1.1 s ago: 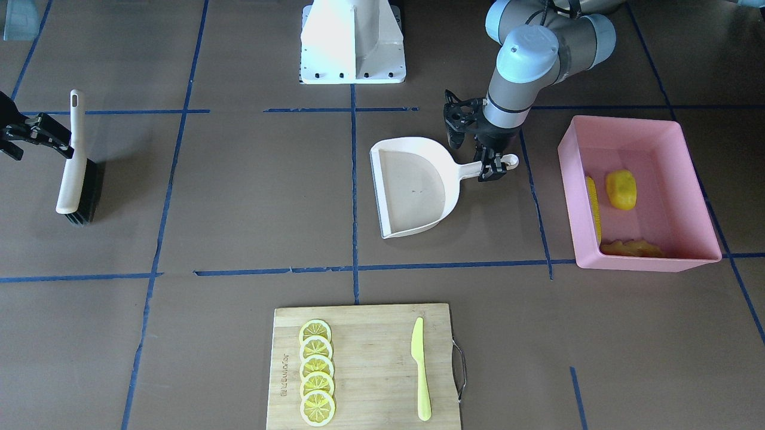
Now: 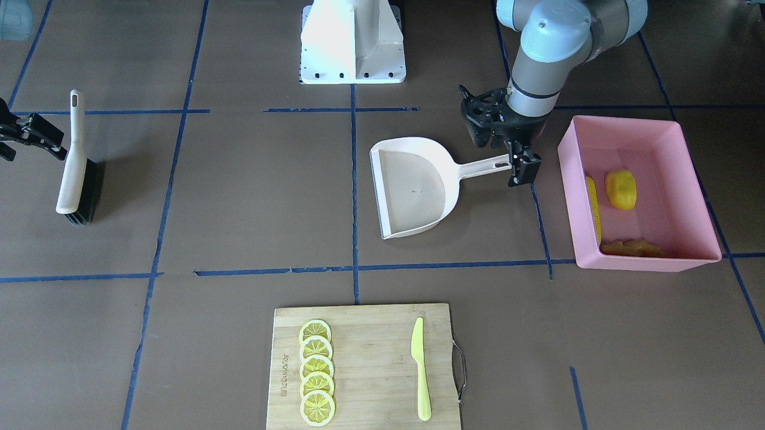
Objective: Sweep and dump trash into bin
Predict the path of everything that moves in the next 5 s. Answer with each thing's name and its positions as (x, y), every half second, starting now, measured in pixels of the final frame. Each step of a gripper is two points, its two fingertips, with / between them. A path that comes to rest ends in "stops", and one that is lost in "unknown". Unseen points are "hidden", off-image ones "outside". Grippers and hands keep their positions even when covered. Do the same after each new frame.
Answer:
robot's left gripper: (517, 188)/(500, 153) (620, 201)/(580, 170) outside/(716, 182) outside outside outside stops
robot's right gripper: (64, 157)/(17, 158) (44, 165)/outside (34, 176)/outside outside outside outside outside outside outside stops

